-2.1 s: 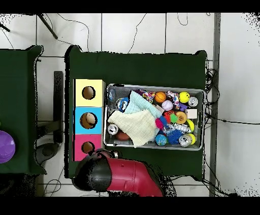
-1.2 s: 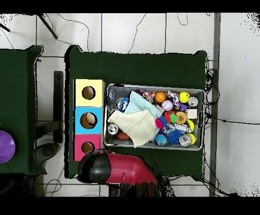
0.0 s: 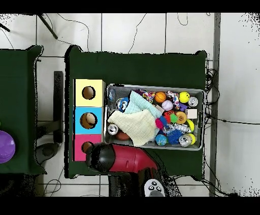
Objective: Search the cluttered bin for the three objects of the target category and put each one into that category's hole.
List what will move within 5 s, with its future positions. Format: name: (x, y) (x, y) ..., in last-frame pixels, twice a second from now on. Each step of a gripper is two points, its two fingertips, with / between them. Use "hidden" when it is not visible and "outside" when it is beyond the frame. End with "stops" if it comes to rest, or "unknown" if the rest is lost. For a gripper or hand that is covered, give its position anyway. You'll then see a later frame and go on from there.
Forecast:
gripper: (104, 151)/(113, 151) (105, 149)/(113, 148) (106, 146)/(114, 146) (107, 140)/(116, 140) (113, 136)/(121, 136) (113, 134)/(121, 135) (112, 126)/(120, 126) (113, 116)/(122, 116) (116, 115)/(125, 115) (116, 111)/(124, 111) (114, 107)/(123, 107)

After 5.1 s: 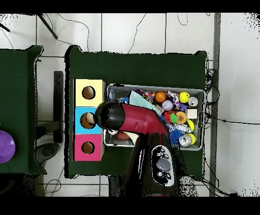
gripper: (114, 107)/(123, 107) (115, 107)/(123, 108) (119, 108)/(128, 108) (120, 100)/(129, 101) (119, 90)/(128, 90) (118, 81)/(127, 81) (117, 80)/(126, 80) (117, 79)/(126, 79) (118, 74)/(126, 74) (118, 73)/(126, 73) (116, 78)/(125, 78)

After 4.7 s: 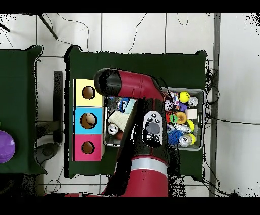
gripper: (118, 75)/(126, 75) (115, 80)/(124, 79) (115, 84)/(124, 84) (116, 85)/(125, 85) (116, 85)/(125, 85) (114, 83)/(123, 83) (116, 84)/(124, 84) (117, 84)/(125, 83) (117, 83)/(125, 83) (121, 85)/(129, 85) (122, 92)/(130, 92)

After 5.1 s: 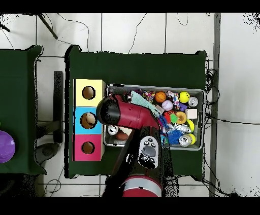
gripper: (121, 93)/(129, 94) (116, 96)/(124, 97) (107, 92)/(115, 93) (108, 91)/(116, 93) (109, 91)/(116, 93) (110, 95)/(117, 97) stops

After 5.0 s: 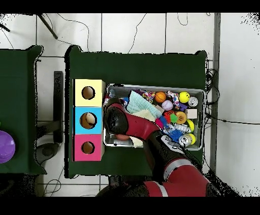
clear plastic bottle: (112, 96) (112, 96) (112, 96) (115, 95) (114, 96) (114, 96) (114, 96) (115, 96) (115, 96) (117, 96) (121, 96)
gripper: (110, 94)/(117, 96) (110, 94)/(117, 96) (111, 95)/(118, 96) (115, 95)/(123, 97) (112, 96)/(120, 97) (113, 96)/(120, 97) (113, 96)/(119, 97) (113, 97)/(113, 97) (113, 97)/(113, 97) (117, 96)/(117, 96) (123, 96)/(123, 96)

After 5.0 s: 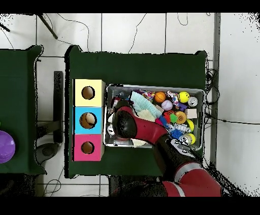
clear plastic bottle: (121, 96) (116, 96) (114, 96) stops
gripper: (123, 96)/(123, 96) (116, 97)/(116, 97) (113, 99)/(113, 99) (113, 100)/(113, 100) (114, 100)/(114, 100) (115, 101)/(115, 101) (115, 101)/(115, 101) (114, 101)/(121, 102) (112, 101)/(120, 102) (113, 99)/(120, 100) (113, 99)/(120, 101)

